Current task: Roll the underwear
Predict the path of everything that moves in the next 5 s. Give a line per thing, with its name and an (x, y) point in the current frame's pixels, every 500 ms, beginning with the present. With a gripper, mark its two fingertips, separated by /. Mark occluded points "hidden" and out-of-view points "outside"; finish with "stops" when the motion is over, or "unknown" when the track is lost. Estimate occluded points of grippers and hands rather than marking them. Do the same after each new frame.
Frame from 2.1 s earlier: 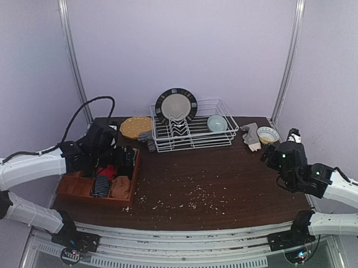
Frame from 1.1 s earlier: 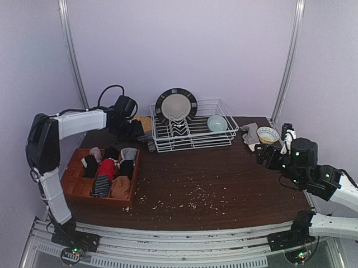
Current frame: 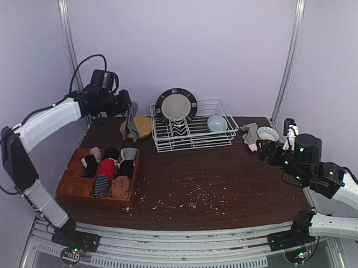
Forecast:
grey striped underwear: (130, 121) (172, 159) (211, 195) (211, 195) (211, 195) (211, 196) (211, 196) (212, 190) (200, 173) (204, 170) (213, 188)
left gripper: (132, 105)/(131, 103) (150, 139)/(150, 135) (167, 173)/(168, 167) (169, 182)/(171, 176) (171, 184)/(173, 178) (172, 185)/(173, 180) (170, 185)/(172, 180) (158, 177)/(159, 172) (141, 165)/(142, 159) (139, 169)/(140, 163) (158, 181)/(160, 176)
right gripper: (260, 160)/(257, 142) (246, 172)/(242, 159) (232, 187)/(226, 177) (225, 201)/(217, 191) (224, 203)/(214, 192) (225, 209)/(217, 201) (229, 213)/(224, 208) (225, 166)/(223, 163) (214, 143)/(213, 140) (238, 144)/(237, 141) (239, 171)/(238, 167)

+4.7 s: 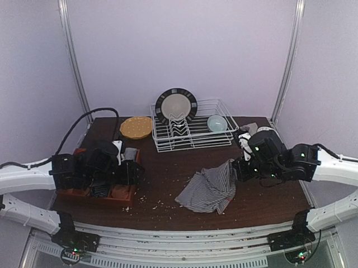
grey striped underwear: (210, 190) (215, 187) (217, 186) (213, 192) (203, 195) (202, 195) (202, 195) (205, 193) stops
left gripper: (142, 174)/(143, 168) (168, 185)/(170, 181) (184, 195)/(186, 191) (167, 199)/(169, 196) (158, 203)/(161, 198) (161, 199)/(167, 191) (164, 203)/(170, 196) (166, 205)/(170, 201) (166, 205)/(168, 202) (167, 204)/(170, 202) (170, 203)/(173, 200)
right gripper: (233, 165)/(232, 162) (243, 175)/(242, 170) (250, 182)/(250, 176) (253, 180)/(253, 177) (245, 183)/(241, 173) (220, 201)/(213, 191) (219, 197)/(212, 188) (217, 170)/(214, 165) (203, 167)/(201, 163) (215, 158)/(213, 154) (226, 163)/(223, 155)

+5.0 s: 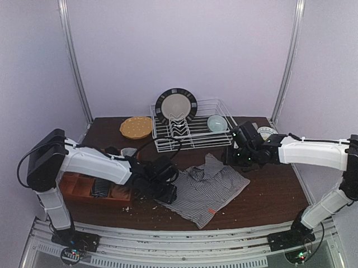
grey striped underwear: (204, 191) (205, 192) (214, 199) (213, 200) (212, 200) (207, 195) (201, 189) (203, 191) (206, 193) stops
left gripper: (171, 203)/(173, 200) (172, 207)/(175, 204) (175, 220)/(181, 216) (190, 201)/(195, 198) (196, 185)/(201, 182) (184, 178)/(187, 176) (176, 181)/(179, 178) (176, 203)/(180, 200) (177, 223)/(180, 220) (173, 233)/(180, 228) (171, 238)/(179, 231)
right gripper: (226, 165)/(223, 156) (233, 186)/(230, 182) (246, 188)/(244, 185) (244, 190)/(241, 186) (241, 192)/(238, 187) (241, 197)/(237, 191) (239, 206)/(234, 196) (232, 213)/(228, 206) (226, 220)/(222, 215) (230, 228)/(225, 222) (232, 233)/(227, 227)

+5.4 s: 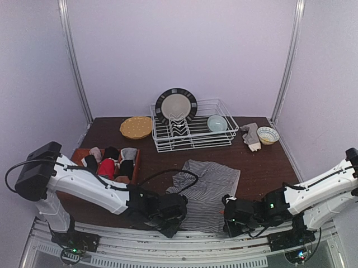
grey striped underwear: (204, 195) (204, 196) (203, 196) (202, 197) (207, 198) (213, 195) (214, 194) (210, 192) stops
left gripper: (171, 237)/(177, 230) (180, 216)/(187, 208) (193, 188)/(199, 181) (196, 175)/(200, 170) (182, 180)/(186, 177) (162, 191)/(166, 185) (174, 185)/(178, 180) (183, 178)/(187, 175) (176, 192)/(180, 189) (169, 203)/(173, 199) (165, 201)/(170, 196)
right gripper: (230, 237)/(225, 230) (231, 230)/(226, 221) (232, 220)/(226, 210) (225, 221)/(220, 215) (233, 214)/(230, 209) (235, 195)/(232, 189) (233, 199)/(229, 193) (235, 205)/(232, 200) (240, 191)/(238, 187) (238, 184)/(235, 179) (234, 192)/(230, 185)

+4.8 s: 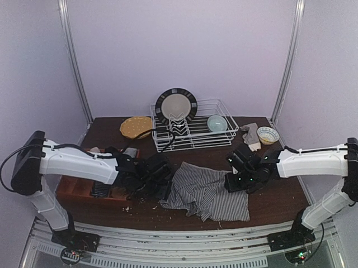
left gripper: (164, 200)/(169, 194) (166, 205)/(171, 200) (163, 219)/(167, 213) (165, 217)/(169, 211) (167, 216)/(171, 211) (162, 216)/(167, 211) (159, 216)/(163, 211) (159, 216)/(163, 211) (159, 216)/(163, 210) (157, 213)/(162, 205) (154, 213)/(159, 203)
right gripper: (229, 192)/(225, 185) (245, 192)/(242, 186) (246, 180)/(243, 176) (241, 188)/(238, 182) (238, 195)/(236, 189) (242, 193)/(239, 188) (239, 189)/(236, 185) (220, 180)/(216, 175) (200, 170)/(196, 164) (182, 169)/(177, 163) (170, 172)/(165, 168)

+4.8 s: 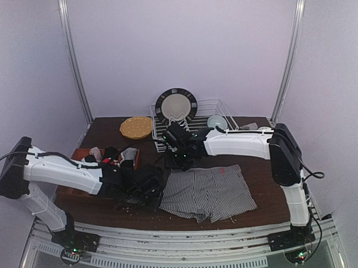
grey striped underwear: (208, 193) (205, 195) (204, 195) (204, 195) (208, 195) (213, 194) (218, 193) (221, 194) (223, 194) (226, 195) (227, 195)
left gripper: (155, 211)/(161, 201) (152, 216)/(157, 206) (150, 219)/(155, 210) (150, 215)/(153, 210) (162, 209)/(164, 205) (177, 205)/(180, 201) (196, 202)/(199, 199) (217, 202)/(220, 199) (234, 204)/(237, 201) (243, 207)/(246, 204) (238, 213)/(247, 208)
right gripper: (171, 170)/(166, 166) (169, 174)/(164, 171) (168, 177)/(161, 173) (169, 178)/(164, 176) (180, 170)/(177, 168) (196, 161)/(194, 159) (215, 158)/(213, 155) (227, 160)/(224, 157) (236, 162)/(233, 160) (237, 165)/(234, 162) (241, 159)/(235, 155)

